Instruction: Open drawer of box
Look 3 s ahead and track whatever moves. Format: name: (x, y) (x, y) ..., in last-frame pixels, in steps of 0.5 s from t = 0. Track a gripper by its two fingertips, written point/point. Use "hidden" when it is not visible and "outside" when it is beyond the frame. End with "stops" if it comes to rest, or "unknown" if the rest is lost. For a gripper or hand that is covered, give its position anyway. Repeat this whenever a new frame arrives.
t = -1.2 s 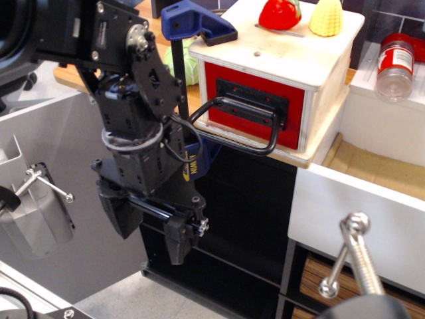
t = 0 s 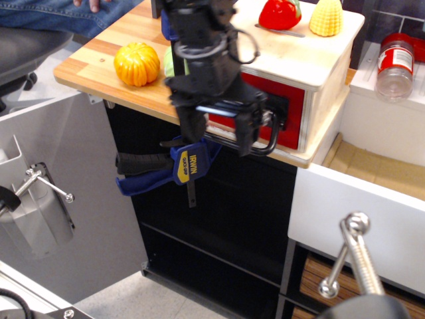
red-fronted wooden drawer with black handle: (255, 104) (255, 104) (250, 112) (244, 121) (238, 130) (235, 135) (232, 140)
black robot gripper: (193, 142)/(244, 156) (209, 133)/(255, 148) (202, 149)/(248, 164) (189, 171)/(235, 187) (176, 193)/(222, 210) (171, 204)/(221, 222) (167, 217)/(218, 235)

